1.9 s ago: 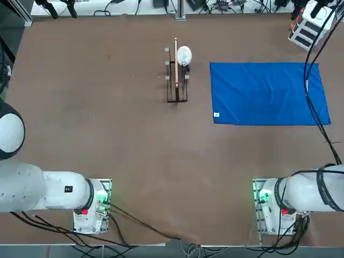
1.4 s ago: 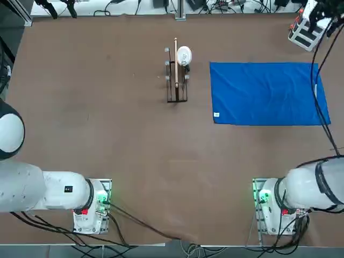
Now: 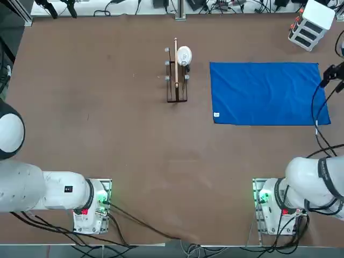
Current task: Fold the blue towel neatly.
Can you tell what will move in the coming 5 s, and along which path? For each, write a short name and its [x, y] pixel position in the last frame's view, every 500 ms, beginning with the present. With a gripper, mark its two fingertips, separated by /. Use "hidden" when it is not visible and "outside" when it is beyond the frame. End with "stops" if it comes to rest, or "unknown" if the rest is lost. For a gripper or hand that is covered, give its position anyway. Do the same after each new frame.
blue towel: [269, 94] [269, 94] [269, 94] [269, 94] [269, 94] [269, 94] [269, 94] [267, 94] [263, 93] [260, 92] [254, 92]
right gripper: [322, 87]/[337, 92] [322, 104]/[336, 110] [323, 114]/[335, 119] [324, 118]/[334, 122] [323, 120]/[333, 123] [325, 121]/[329, 124] [326, 123]/[328, 124] [324, 114]/[325, 115] [320, 95]/[321, 96] [316, 76]/[317, 77] [292, 72]/[293, 72]

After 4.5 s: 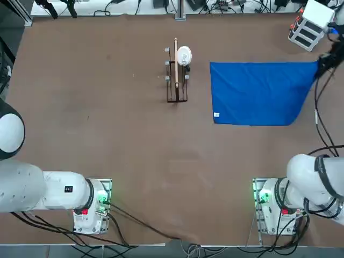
blue towel: [260, 92] [254, 92] [249, 93] [247, 93] [244, 94] [242, 94] stops
right gripper: [316, 76]/[317, 77] [292, 72]/[293, 72] [271, 75]/[273, 75] [255, 85]/[256, 86] [238, 96]/[240, 96] [228, 103]/[230, 103] [221, 108]/[223, 108] [217, 114]/[219, 114] [215, 118]/[218, 117] [215, 120]/[217, 119] [214, 121]/[216, 121]

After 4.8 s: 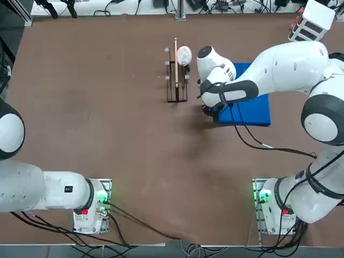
right gripper: [214, 121]/[217, 120] [214, 121]/[216, 121] [214, 124]/[216, 123] [212, 126]/[217, 123] [209, 123]/[220, 118] [209, 107]/[223, 102] [215, 87]/[227, 84] [222, 75]/[232, 75] [225, 72]/[233, 74] [226, 70]/[234, 73] [227, 73]/[235, 76]

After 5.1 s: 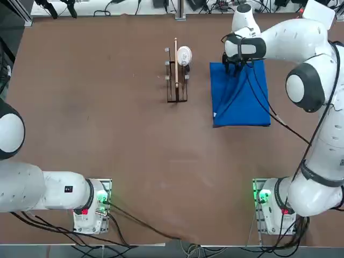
right gripper: [227, 74]/[235, 77] [228, 74]/[235, 77] [229, 75]/[234, 77] [230, 75]/[232, 76] [230, 75]/[232, 76] [226, 72]/[228, 73] [220, 67]/[222, 68] [216, 64]/[218, 65] [214, 63]/[216, 63] [213, 64]/[215, 64] [210, 64]/[212, 65]

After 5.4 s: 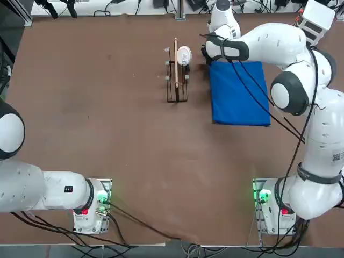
right gripper: [208, 64]/[210, 65] [209, 65]/[211, 66] [206, 62]/[216, 64] [211, 50]/[223, 51] [225, 33]/[240, 32] [248, 18]/[265, 16] [266, 12]/[284, 10] [280, 10]/[299, 8] [295, 7]/[314, 5] [299, 13]/[319, 11] [301, 17]/[322, 15]

